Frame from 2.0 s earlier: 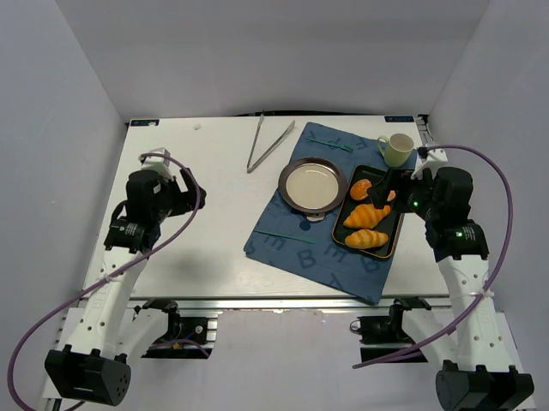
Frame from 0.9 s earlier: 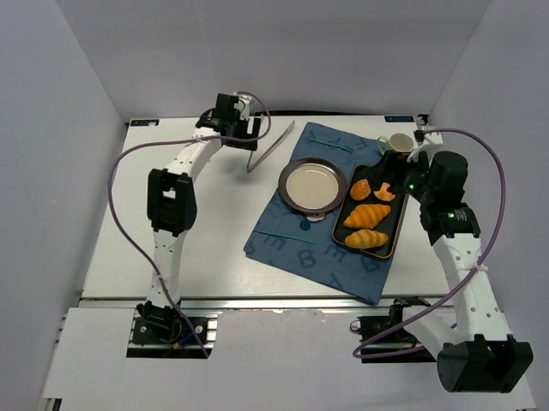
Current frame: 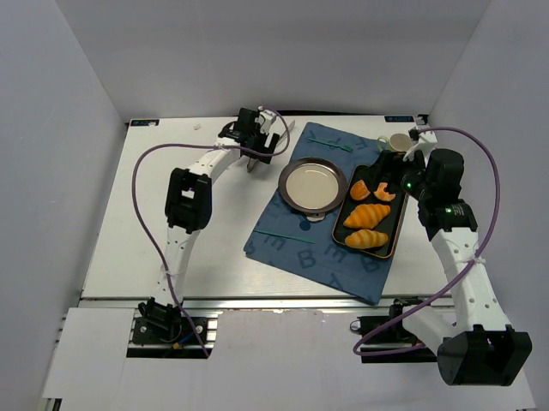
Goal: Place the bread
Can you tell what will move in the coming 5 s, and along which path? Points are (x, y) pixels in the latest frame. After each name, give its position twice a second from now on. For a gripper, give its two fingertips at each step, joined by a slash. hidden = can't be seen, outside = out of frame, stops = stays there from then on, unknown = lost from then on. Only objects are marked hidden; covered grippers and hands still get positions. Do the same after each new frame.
metal tongs: (269, 143) (269, 143) (269, 143) (269, 143) (269, 143) (265, 131) (259, 97) (295, 171) (326, 180) (340, 190) (342, 196)
robot's left gripper: (248, 148)/(269, 157) (245, 148)/(267, 157) (248, 149)/(268, 157) (251, 149)/(271, 156) (253, 149)/(267, 154) (250, 146)/(262, 150) (241, 102)/(256, 109) (275, 169)/(285, 181) (309, 181)/(320, 191) (327, 192)/(339, 200) (329, 195)/(341, 203)
robot's right gripper: (360, 171)/(384, 170) (359, 170)/(383, 168) (357, 169)/(381, 167) (357, 170)/(380, 168) (357, 170)/(380, 168) (356, 171)/(379, 169) (357, 172)/(380, 170) (400, 150)/(430, 159) (422, 155)/(454, 168) stops

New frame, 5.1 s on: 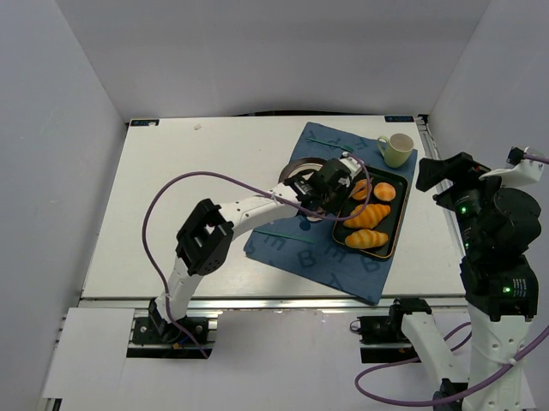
metal tongs: (342, 197) (344, 197) (342, 199) (342, 199) (352, 169) (315, 184) (297, 195) (296, 193) (283, 176) (250, 148) (265, 149)
small oval bread roll: (361, 189) (361, 189) (359, 189) (360, 190) (373, 151) (339, 166) hidden hidden (311, 182) stops
robot's left gripper: (328, 196)/(340, 204) (327, 198)/(341, 207) (328, 201)/(341, 210) (330, 205)/(339, 211) (342, 174)/(352, 180) (304, 189)/(314, 196) (290, 202)/(300, 207) (286, 199)/(303, 208) (280, 184)/(298, 191) (243, 150)/(260, 152) (251, 158)/(265, 161)
robot's right gripper: (422, 158)/(453, 172) (420, 161)/(451, 175) (419, 163)/(449, 176) (417, 165)/(447, 178) (415, 166)/(445, 179) (412, 168)/(441, 180) (409, 170)/(438, 182) (408, 171)/(436, 183) (407, 171)/(435, 183) (399, 172)/(426, 183) (390, 169)/(417, 178)

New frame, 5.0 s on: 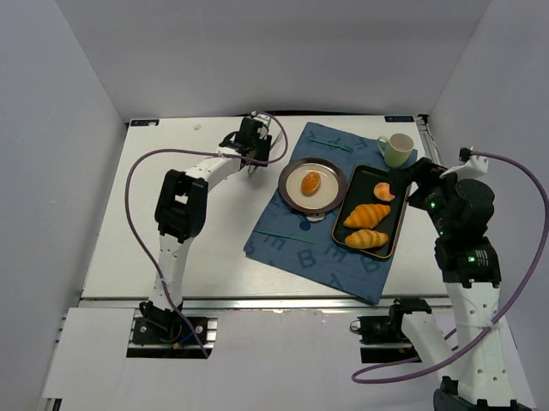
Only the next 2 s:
robot's left gripper: (251, 157)/(265, 159) (253, 157)/(274, 162) (237, 149)/(262, 154) (198, 137)/(230, 136) (186, 181)/(218, 178)
robot's right gripper: (390, 169)/(417, 178) (384, 172)/(410, 181) (383, 168)/(410, 176) (381, 175)/(408, 181) (379, 181)/(406, 186)

